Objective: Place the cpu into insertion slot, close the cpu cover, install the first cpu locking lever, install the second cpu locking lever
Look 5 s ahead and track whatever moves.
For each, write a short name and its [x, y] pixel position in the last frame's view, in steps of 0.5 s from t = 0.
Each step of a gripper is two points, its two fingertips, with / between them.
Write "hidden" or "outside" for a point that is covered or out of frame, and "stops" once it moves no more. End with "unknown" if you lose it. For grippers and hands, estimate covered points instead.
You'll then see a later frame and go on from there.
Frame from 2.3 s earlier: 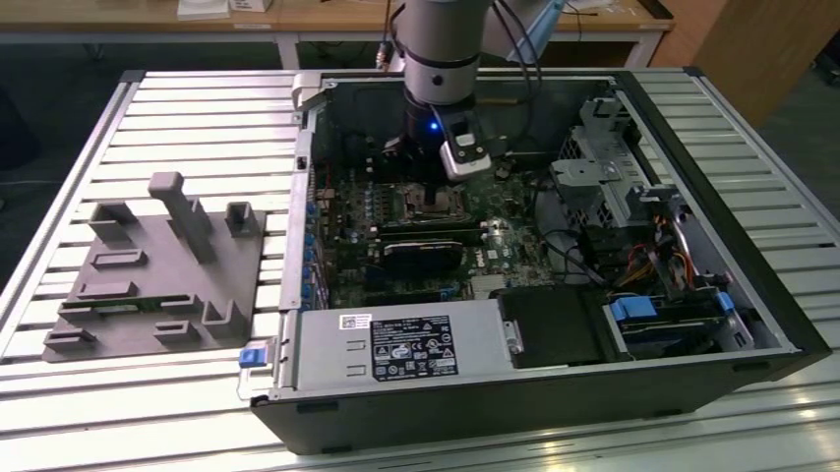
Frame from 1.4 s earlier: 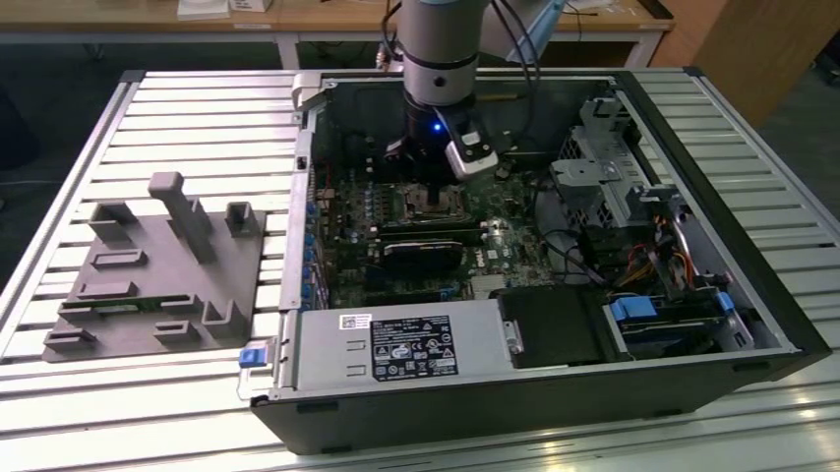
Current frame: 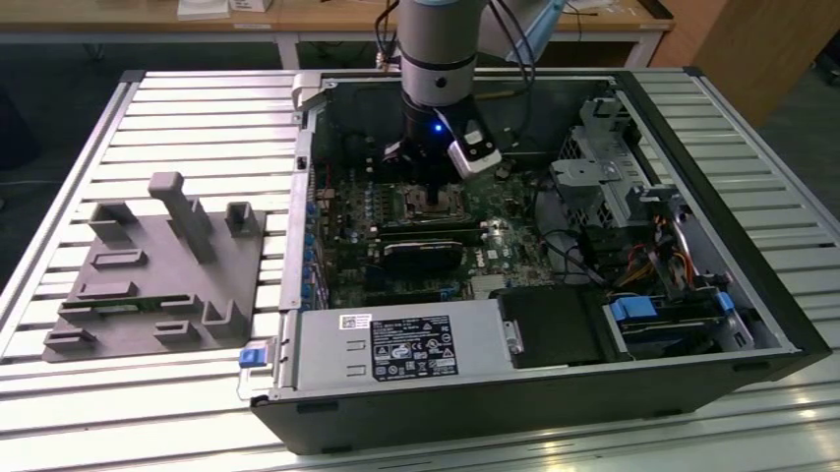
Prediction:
gripper: [432, 206]/[431, 206] [425, 206]/[424, 206] [415, 206]/[414, 206] [414, 203]/[413, 203] [413, 208]/[412, 208] [414, 203]/[413, 203] stops

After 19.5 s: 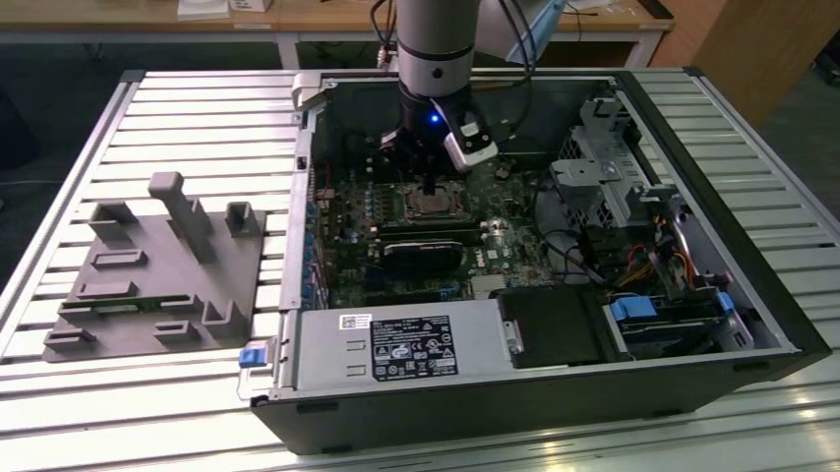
gripper: [429, 195]/[428, 195] [429, 195]/[428, 195] [420, 196]/[419, 196] [408, 197]/[408, 197] [398, 197]/[397, 197] [394, 193]/[393, 193] [392, 189]/[392, 189] [392, 184]/[391, 184] [390, 180]/[389, 180] [388, 173]/[388, 173] [388, 168]/[387, 168]

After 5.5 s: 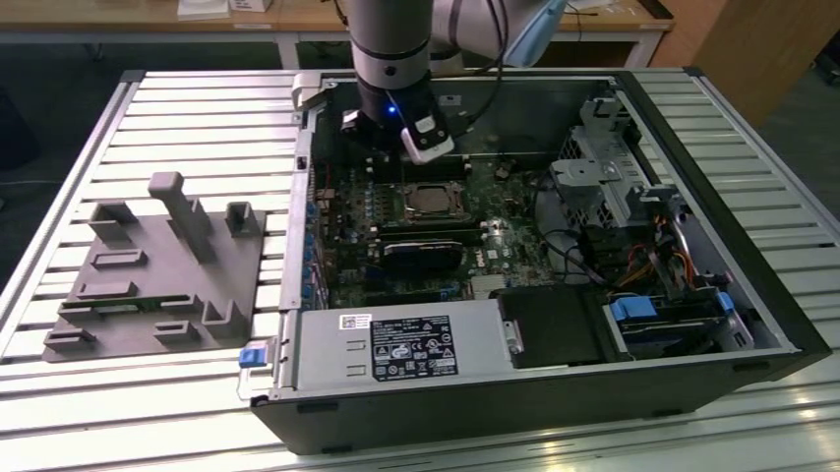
second metal cpu locking lever: [402, 169] [411, 172] [416, 173] [417, 174] [418, 175] stops
gripper: [395, 168]/[395, 168] [410, 168]/[409, 168] [421, 167]/[421, 167] [424, 168]/[424, 168] [428, 169]/[427, 169] [429, 171]/[428, 171] [430, 172]/[430, 172] [433, 174]/[432, 174] stops

